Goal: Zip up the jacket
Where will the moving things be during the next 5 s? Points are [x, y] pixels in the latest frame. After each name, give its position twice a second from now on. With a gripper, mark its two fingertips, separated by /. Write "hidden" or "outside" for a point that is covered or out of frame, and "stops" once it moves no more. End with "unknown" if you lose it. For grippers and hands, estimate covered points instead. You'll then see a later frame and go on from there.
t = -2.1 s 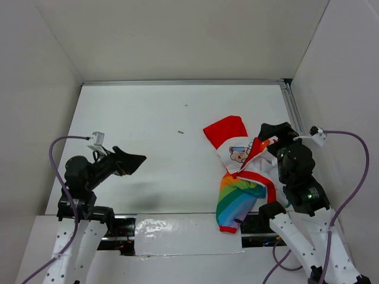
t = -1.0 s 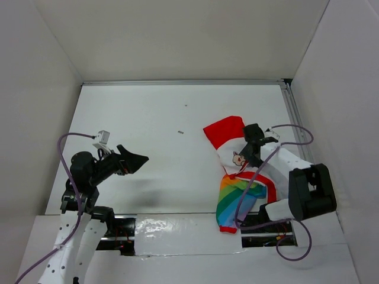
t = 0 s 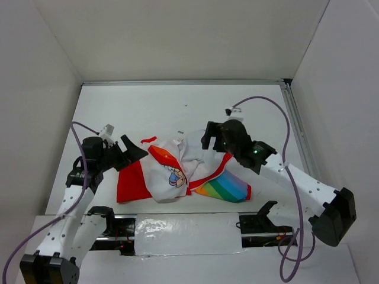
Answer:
rainbow, white and red hooded jacket: [183, 171] [183, 171] [183, 171] [192, 155] [207, 131] [203, 149] [196, 165] [192, 164] [179, 157] [173, 153] [173, 153]
robot's left gripper: [134, 160]/[147, 152] [145, 149]/[158, 141] [159, 155]/[162, 153] [162, 123]/[162, 123] [127, 121]/[127, 121] [135, 100]/[135, 100] [157, 120]/[173, 119] [154, 153]/[168, 151] [161, 148]/[175, 144] [186, 112]/[199, 111] [156, 128]/[171, 125]
robot's right gripper: [202, 140]/[222, 142] [226, 148]/[243, 157] [217, 149]/[229, 156] [226, 125]/[226, 125] [282, 100]/[282, 100] [261, 76]/[261, 76] [206, 117]/[224, 119] [223, 125]/[240, 133] [202, 153]/[218, 157] [163, 182]/[179, 177] [205, 153]/[222, 158]

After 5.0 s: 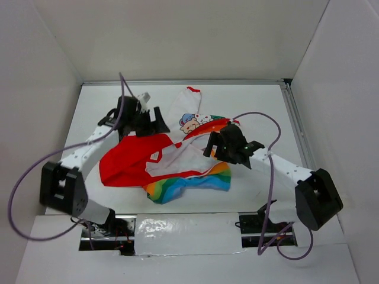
rainbow, white and red hooded jacket: [173, 153] [173, 153] [173, 153] [173, 152] [173, 151] [175, 150] [177, 147] [180, 144] [180, 144] [182, 141] [190, 135]
robot's left gripper: [154, 134]/[169, 130] [142, 175]/[158, 167] [134, 192]/[149, 179] [138, 188]/[144, 182] [142, 179]/[142, 179] [140, 173]/[140, 173] [138, 148]/[139, 147] [126, 143]/[141, 132] [134, 137]/[151, 128] [158, 162]/[173, 156] [171, 130]/[185, 127]
robot's right gripper: [205, 154]/[222, 159] [210, 158]/[227, 165] [214, 154]/[231, 162] [217, 161]/[231, 167] [213, 162]/[224, 167] [215, 169]/[218, 170] [224, 160]/[224, 160] [230, 162]/[235, 165] [211, 152]/[229, 158] [193, 158]/[210, 161] [171, 183]/[188, 181]

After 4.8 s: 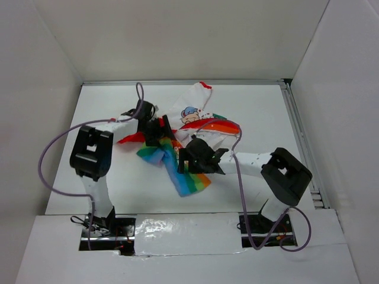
rainbow, white and red hooded jacket: [184, 137] [200, 131] [203, 130] [203, 130] [203, 130] [201, 131] [197, 135] [197, 135] [199, 135] [200, 132] [199, 132]
robot's left gripper: [161, 145]/[175, 139] [174, 124]/[188, 123] [135, 133]/[150, 125] [150, 149]/[165, 143] [150, 149]/[165, 144] [148, 150]/[164, 144] [149, 150]/[165, 145] [156, 153]/[171, 149] [169, 167]/[183, 164] [175, 160]/[190, 157] [167, 159]/[182, 157]
robot's right gripper: [179, 171]/[196, 171] [175, 176]/[192, 174] [237, 140]/[255, 149] [249, 151]/[266, 157] [254, 154]/[254, 154] [232, 152]/[232, 152] [199, 183]/[211, 185] [202, 168]/[220, 169] [213, 166]/[227, 169] [219, 159]/[233, 162] [208, 164]/[225, 161]

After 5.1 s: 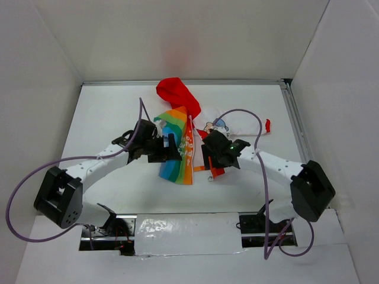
rainbow, white and red hooded jacket: [199, 132] [199, 132] [197, 133] [195, 134] [191, 138] [191, 138] [191, 138] [191, 138] [191, 138] [191, 140] [190, 142]
robot's left gripper: [166, 160]/[181, 158] [163, 163]/[179, 161] [162, 164]/[178, 162] [163, 170]/[179, 169] [163, 170]/[180, 170] [155, 181]/[170, 182] [153, 189]/[166, 190] [150, 186]/[169, 187] [153, 179]/[168, 180] [155, 183]/[172, 184] [151, 186]/[171, 186]
robot's right gripper: [208, 166]/[225, 163] [210, 174]/[221, 172] [212, 175]/[212, 175] [204, 159]/[204, 159] [213, 142]/[213, 142] stops

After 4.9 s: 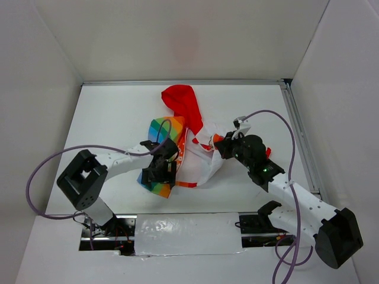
robot's left gripper: [151, 187]/[170, 187] [150, 190]/[170, 191] [161, 193]/[163, 193] [173, 180]/[173, 180] [188, 155]/[188, 155] [193, 147]/[193, 147] [194, 151]/[194, 151] [197, 150]/[197, 150] [199, 151]/[199, 151] [199, 152]/[199, 152] [198, 148]/[198, 148]
robot's right gripper: [215, 143]/[215, 143] [215, 143]/[215, 143] [215, 144]/[215, 144] [215, 145]/[215, 145] [209, 151]/[209, 151] [207, 157]/[207, 157] [208, 154]/[208, 154] [207, 154]/[207, 154] [207, 153]/[207, 153] [207, 155]/[207, 155] [206, 157]/[206, 157]

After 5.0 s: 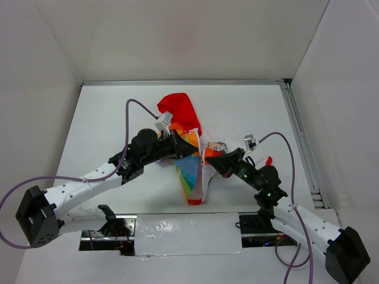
robot's right gripper: [206, 157]/[206, 157] [206, 154]/[206, 154] [207, 153]/[207, 153] [207, 152]/[207, 152] [207, 151]/[207, 151] [207, 151]/[207, 151] [207, 151]/[207, 151] [205, 151]/[205, 151] [206, 150]/[206, 150] [206, 148]/[206, 148] [206, 146]/[206, 146]

